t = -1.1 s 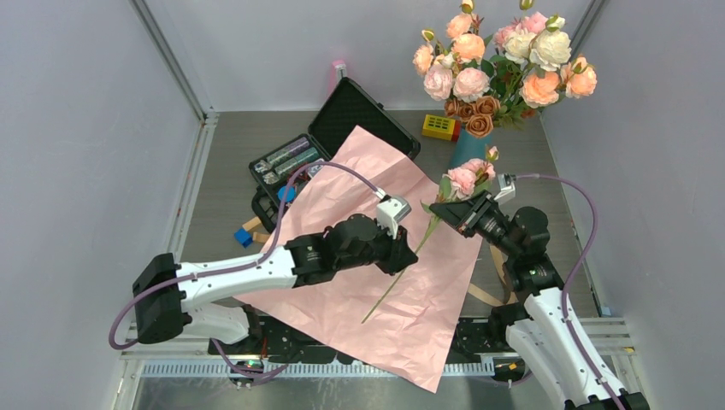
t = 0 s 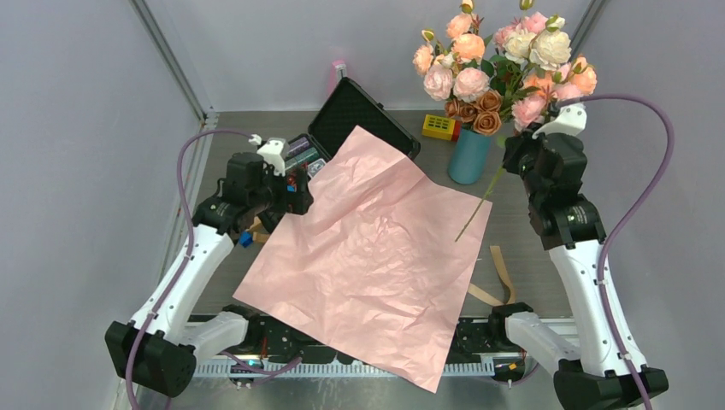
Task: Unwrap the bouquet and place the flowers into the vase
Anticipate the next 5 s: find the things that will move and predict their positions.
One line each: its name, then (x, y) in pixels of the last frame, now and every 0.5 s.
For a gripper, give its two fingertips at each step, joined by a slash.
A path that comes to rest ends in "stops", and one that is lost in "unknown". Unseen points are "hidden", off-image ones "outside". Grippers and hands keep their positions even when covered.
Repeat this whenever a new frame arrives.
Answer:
pink rose stem: (515, 145) (554, 92) (549, 58) (540, 41) (532, 42) (528, 50) (523, 59) (522, 65) (521, 70) (520, 75) (517, 76)
robot's left gripper: (282, 194)/(313, 199) (272, 195)/(305, 202) stops
robot's right gripper: (511, 141)/(512, 141) (547, 96)/(548, 97) (548, 61)/(550, 61) (537, 30)/(539, 30) (536, 24)/(538, 24) (520, 42)/(522, 42) (514, 55)/(516, 55) (509, 66)/(510, 66) (506, 72)/(507, 72) stops

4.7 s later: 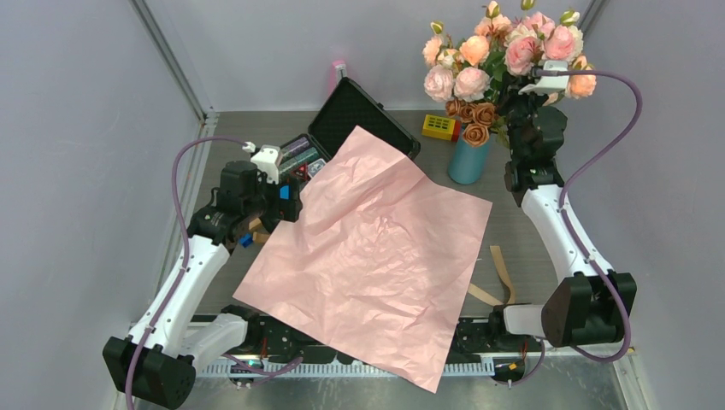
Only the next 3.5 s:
robot's left gripper: (268, 198)/(301, 204) (268, 198)/(301, 204) (268, 198)/(301, 204) (269, 198)/(302, 204) (267, 198)/(300, 204) (253, 196)/(289, 199) (233, 190)/(272, 191) (224, 209)/(263, 206)
robot's right gripper: (508, 74)/(510, 74) (500, 74)/(508, 74) (491, 87)/(509, 87) (496, 90)/(526, 92) (497, 103)/(533, 106) (513, 121)/(551, 131) (525, 151)/(564, 162) (512, 184)/(547, 195)

